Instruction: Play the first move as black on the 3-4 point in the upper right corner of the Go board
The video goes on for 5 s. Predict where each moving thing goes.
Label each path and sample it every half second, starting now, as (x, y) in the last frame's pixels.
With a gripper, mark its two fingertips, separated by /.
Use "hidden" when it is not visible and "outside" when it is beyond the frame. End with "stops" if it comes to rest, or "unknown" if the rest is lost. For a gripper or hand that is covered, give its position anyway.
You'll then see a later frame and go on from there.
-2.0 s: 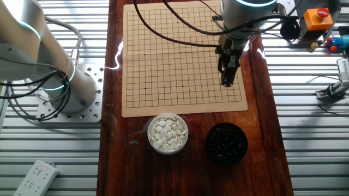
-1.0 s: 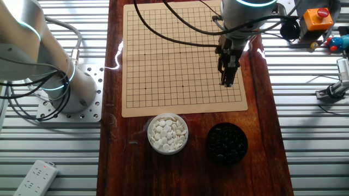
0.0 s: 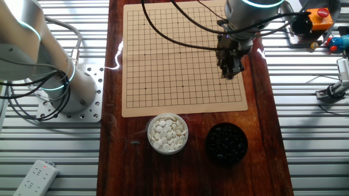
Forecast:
gripper: (220, 64)/(224, 77) (222, 71)/(222, 71) (222, 71)/(222, 71) (222, 71)/(222, 71) (222, 71)/(222, 71) (222, 71)/(222, 71) (222, 71)/(222, 71) (222, 71)/(222, 71) (222, 72)/(222, 72) (225, 79)/(225, 79) (234, 89)/(234, 89)

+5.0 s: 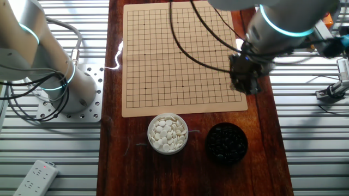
gripper: (236, 91)/(236, 91) (246, 104)/(246, 104) (249, 113)/(249, 113) (247, 122)/(247, 122) (245, 130)/(245, 130) (242, 137)/(242, 137) (240, 139)/(240, 139) stops

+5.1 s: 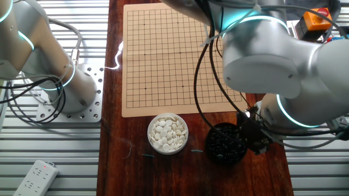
gripper: (240, 139)/(240, 139) (240, 139)/(240, 139) (241, 140)/(241, 140) (244, 143)/(244, 143) (239, 145)/(239, 145) (235, 143)/(236, 146) (233, 141)/(235, 147) (230, 140)/(232, 146) (229, 141)/(231, 145) (229, 142)/(229, 142) (229, 141)/(229, 141)

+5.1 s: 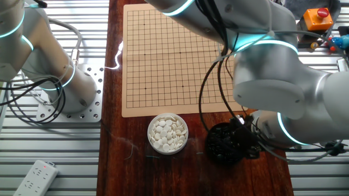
black Go stone: (225, 142) (225, 142) (225, 142) (225, 142) (224, 142) (224, 142) (224, 142) (231, 136) (239, 130) (245, 122) (248, 109)
gripper: (230, 141)/(230, 141) (231, 141)/(231, 141) (230, 142)/(230, 142) (227, 140)/(229, 146) (224, 141)/(226, 146) (224, 141)/(226, 146) (225, 143)/(225, 144) (226, 142)/(227, 143) (237, 134)/(237, 135) (252, 119)/(253, 120) (258, 102)/(258, 103)

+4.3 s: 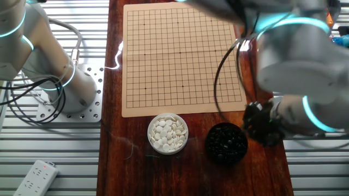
black Go stone: (244, 127) (247, 114) (250, 102) (253, 92) (251, 93) (250, 93) (250, 93) (250, 93) (250, 93) (245, 92) (239, 92)
gripper: (247, 125)/(247, 126) (258, 108)/(258, 109) (257, 95)/(257, 96) (251, 94)/(251, 95) (250, 96)/(250, 97) (249, 96)/(249, 97) (249, 96)/(250, 97) (249, 96)/(249, 97) (249, 95)/(249, 96) (241, 95)/(241, 96) (237, 94)/(237, 95)

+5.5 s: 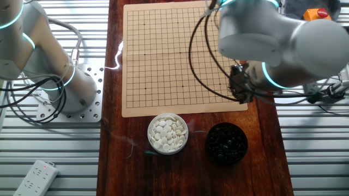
black Go stone: (231, 89) (229, 89) (228, 88) (227, 89) (225, 89) stops
gripper: (230, 88)/(231, 89) (228, 88)/(228, 89) (228, 87)/(228, 88) (226, 87)/(226, 88) (223, 88)/(224, 89) (222, 88)/(222, 89) (220, 88)/(220, 89) (220, 88)/(220, 89) (219, 86)/(221, 91) (225, 85)/(226, 90) (229, 83)/(231, 88)

